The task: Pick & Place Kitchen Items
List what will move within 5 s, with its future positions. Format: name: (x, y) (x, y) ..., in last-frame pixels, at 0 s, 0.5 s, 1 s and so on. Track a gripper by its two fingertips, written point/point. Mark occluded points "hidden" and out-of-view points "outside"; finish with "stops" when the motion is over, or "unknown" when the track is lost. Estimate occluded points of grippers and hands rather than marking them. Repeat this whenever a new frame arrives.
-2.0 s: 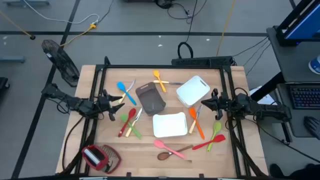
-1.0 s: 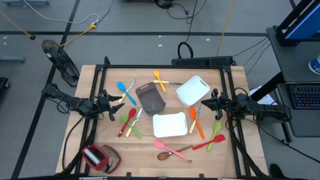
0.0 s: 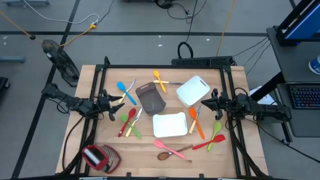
robot's left gripper: (123, 98)/(125, 104) (123, 98)/(125, 104) (123, 98)/(125, 104) (123, 98)/(125, 104) (123, 98)/(125, 104) (123, 98)/(125, 104) (122, 95)/(123, 99) (118, 90)/(120, 92) (117, 88)/(118, 89) (116, 84)/(117, 86) (116, 79)/(121, 81)

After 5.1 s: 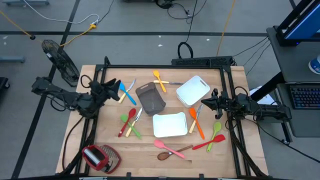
robot's left gripper: (117, 78)/(121, 80) (126, 85)/(131, 86) (123, 99)/(129, 101) (124, 106)/(129, 108) (126, 109)/(131, 112) (125, 112)/(130, 114) (124, 116)/(129, 119) (120, 123)/(125, 126) (123, 125)/(128, 128) (121, 124)/(125, 128) (121, 127)/(126, 130)

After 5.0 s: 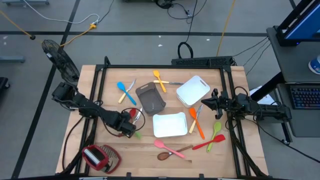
red spoon: (127, 122) (128, 118) (128, 115) (130, 112) (136, 110) (142, 107) (147, 103) (149, 103) stops
robot's left gripper: (121, 127)/(126, 130) (122, 128)/(123, 129) (120, 125)/(121, 125) (130, 119)/(131, 119) (139, 118)/(139, 118) (144, 113)/(144, 112) (151, 109)/(152, 109) (152, 110)/(153, 109) (151, 108)/(152, 107) stops

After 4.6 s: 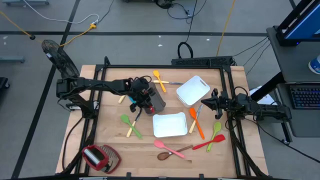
robot's left gripper: (151, 107)/(152, 106) (151, 106)/(153, 104) (150, 104)/(155, 100) (149, 90)/(153, 89) (147, 89)/(151, 90) (149, 94)/(150, 98) (148, 96)/(148, 101) (149, 98)/(149, 103) (145, 102)/(144, 108) (135, 104)/(133, 109) (131, 105)/(129, 110)

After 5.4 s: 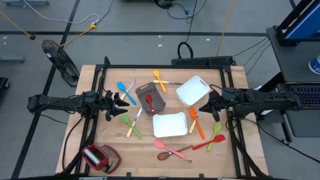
robot's right gripper: (199, 111)/(199, 111) (199, 121)/(199, 121) (200, 126)/(200, 126) (200, 126)/(202, 125) (200, 128)/(203, 126) (196, 128)/(199, 126) (197, 128)/(200, 126) stops

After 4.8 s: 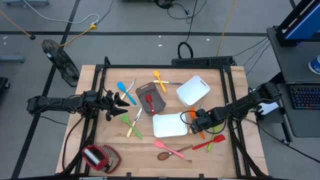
orange spatula: (197, 122) (197, 122) (199, 121) (198, 124) (197, 127) (195, 129) (196, 130) (196, 130) (196, 130) (196, 130) (199, 129)
robot's right gripper: (198, 128)/(202, 126) (198, 128)/(202, 126) (201, 126)/(202, 125) (198, 127)/(199, 127) (199, 129)/(199, 129) (200, 129)/(200, 129) (200, 130)/(200, 130) (196, 130)/(201, 129) (196, 133)/(201, 130) (197, 137)/(203, 134) (201, 135)/(202, 135)

